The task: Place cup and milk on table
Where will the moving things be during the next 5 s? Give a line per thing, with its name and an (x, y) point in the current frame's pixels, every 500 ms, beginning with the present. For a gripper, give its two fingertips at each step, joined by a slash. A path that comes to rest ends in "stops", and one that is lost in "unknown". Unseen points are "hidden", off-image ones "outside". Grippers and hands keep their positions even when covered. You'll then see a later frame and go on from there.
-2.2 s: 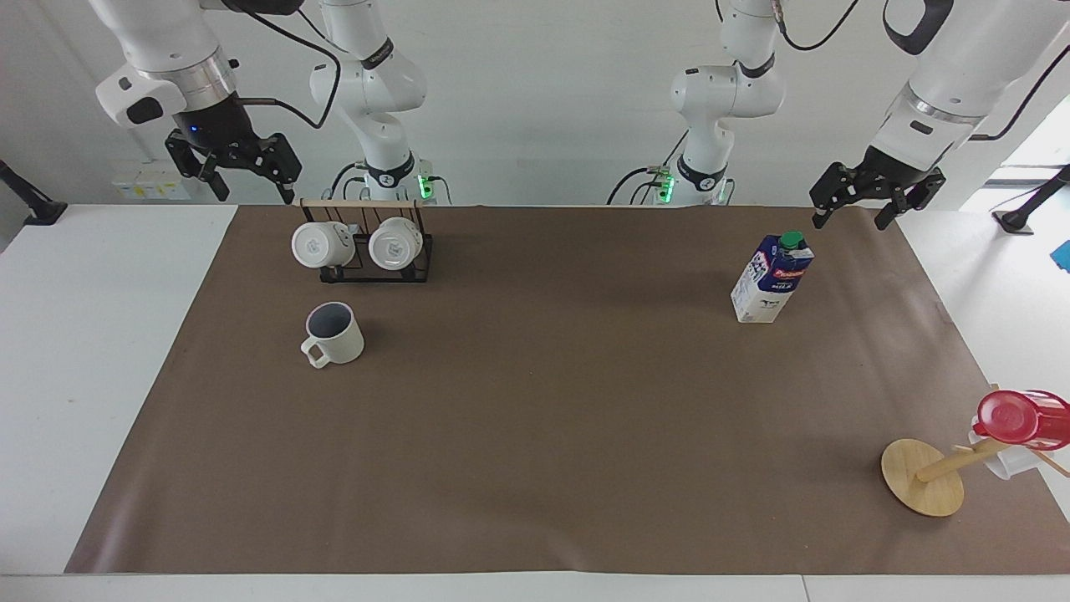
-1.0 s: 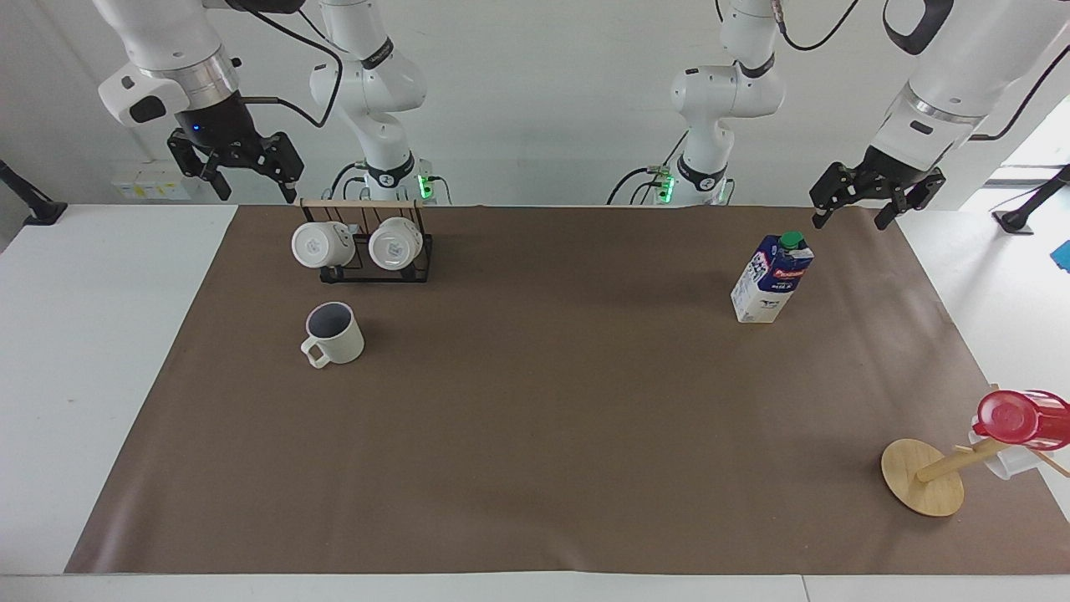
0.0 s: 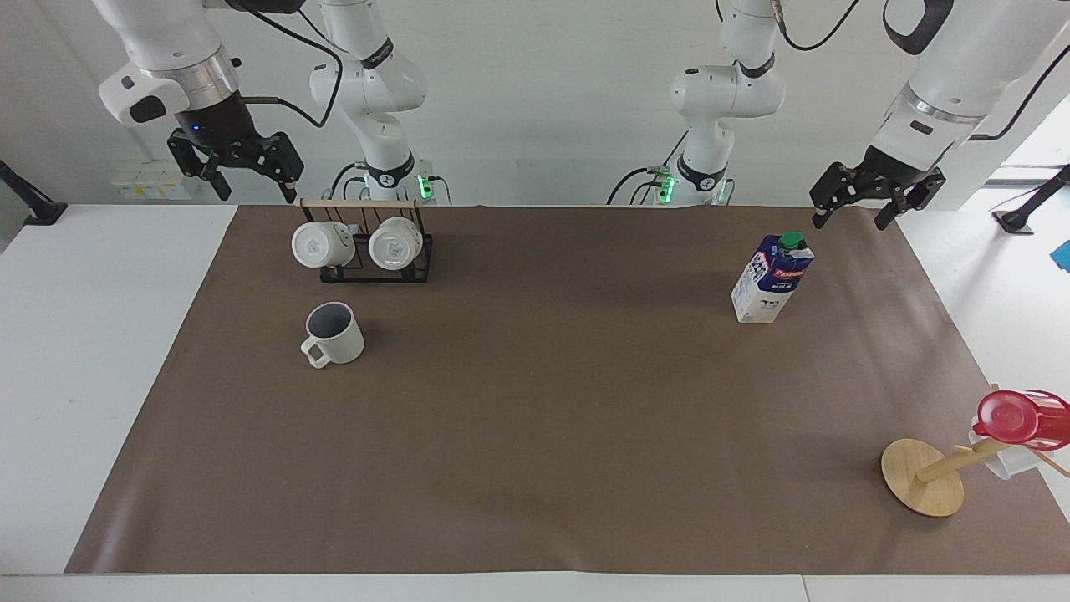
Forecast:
white mug with dark interior: (333, 333) (333, 333) (333, 333) (333, 333) (333, 333) (333, 333) (333, 333) (333, 334) (328, 339) (332, 345) (365, 336)
robot's right gripper: (228, 196)/(289, 199) (228, 196)/(289, 199) (233, 196)/(294, 199) (251, 221)/(312, 223) (288, 277)/(344, 277) (323, 317)/(372, 320) (329, 327)/(376, 330) (328, 333)/(373, 336) (345, 338)/(355, 339) (354, 351)/(356, 352) (379, 332)/(381, 333)

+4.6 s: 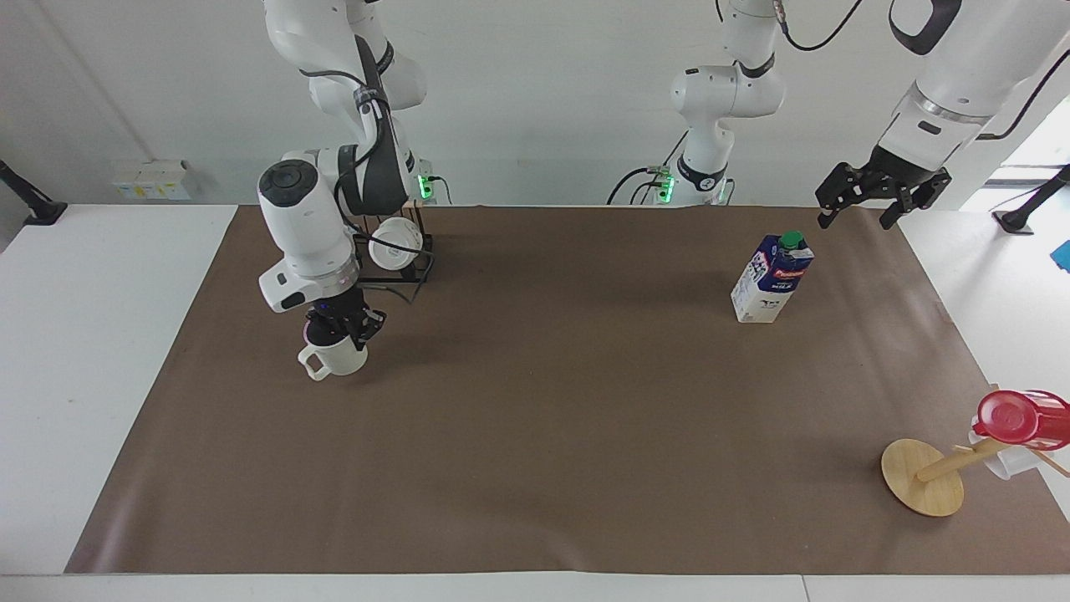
white mug with dark interior: (334, 346) (375, 333) (474, 326) (518, 323) stops
robot's left gripper: (827, 224)/(884, 224) (827, 224)/(885, 224) (827, 224)/(885, 224) (827, 224)/(884, 224) (830, 219)/(888, 219) (838, 215)/(895, 214) (797, 213)/(850, 213) (777, 225)/(826, 226) (772, 226)/(821, 230) (765, 238)/(813, 243) (762, 249)/(810, 253)
robot's right gripper: (357, 348)/(358, 348) (398, 331)/(400, 331) (496, 326)/(498, 326) (539, 328)/(541, 328) (535, 329)/(537, 329) (529, 326)/(536, 327) (514, 317)/(554, 325) (473, 291)/(522, 299) (391, 276)/(443, 284) (294, 269)/(347, 277) (241, 251)/(297, 259)

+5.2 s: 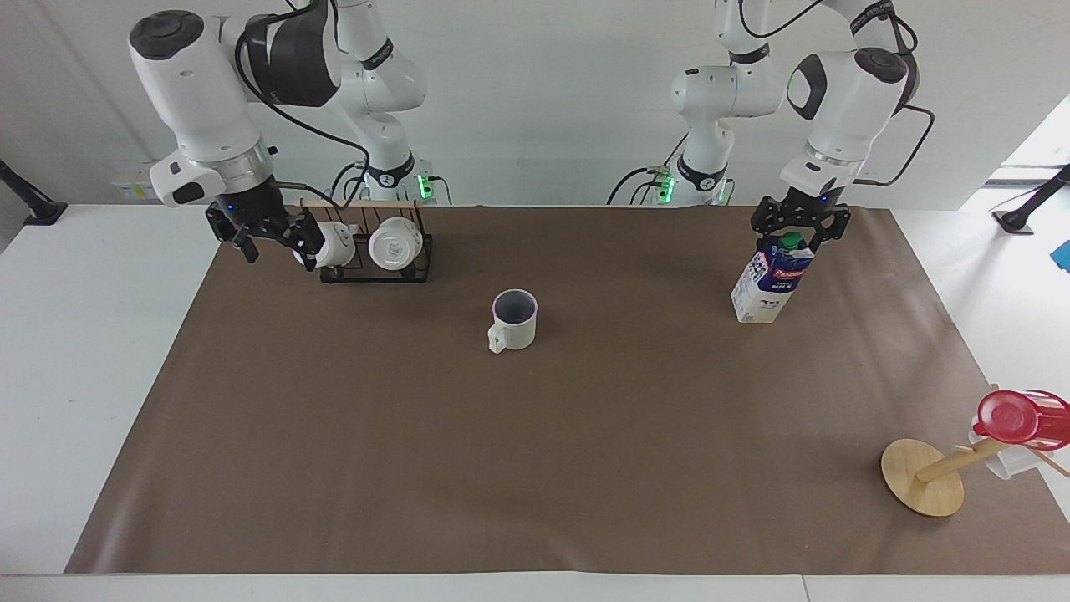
blue and white milk carton: (771, 278) (769, 278) (774, 277) (768, 274) (701, 270) (634, 280) (603, 303) (596, 310) (586, 307) stops
robot's left gripper: (763, 250)/(808, 254) (772, 255)/(795, 257) (778, 254)/(799, 255) (732, 245)/(754, 246) (660, 244)/(682, 243) (606, 266)/(627, 264) (592, 289)/(613, 287) (579, 285)/(600, 284) (576, 285)/(604, 283) (570, 276)/(617, 273) (624, 252)/(678, 249)
robot's right gripper: (230, 236)/(288, 244) (225, 195)/(284, 204) (229, 181)/(288, 189) stops

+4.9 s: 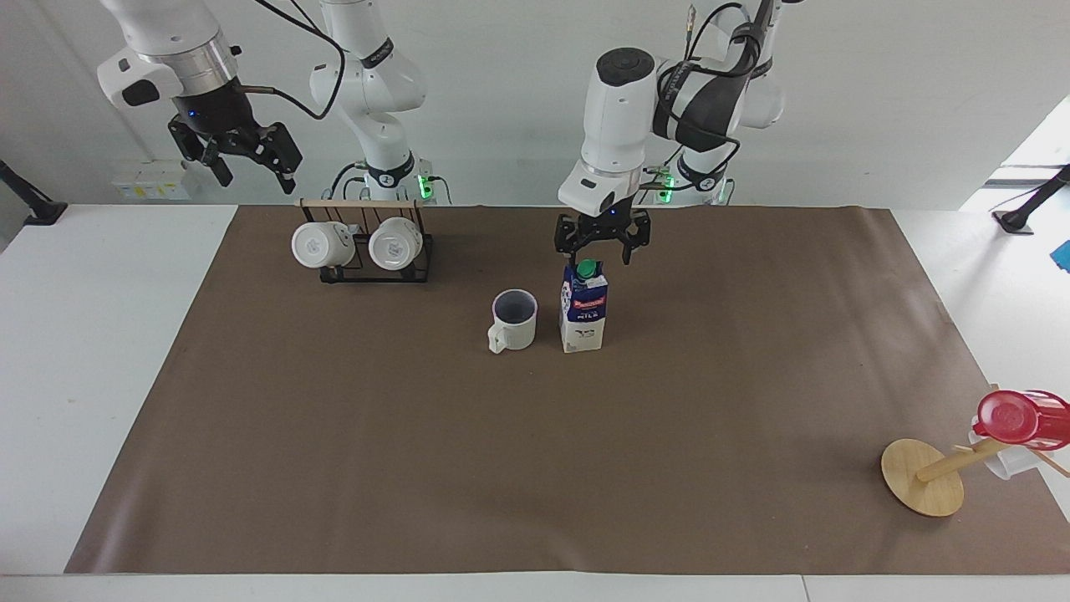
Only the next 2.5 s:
robot's left gripper: (602, 253)/(654, 249) (706, 252)/(764, 251) (782, 238)/(841, 235) (813, 230)/(872, 228) (804, 229)/(862, 229) (805, 228)/(863, 227)

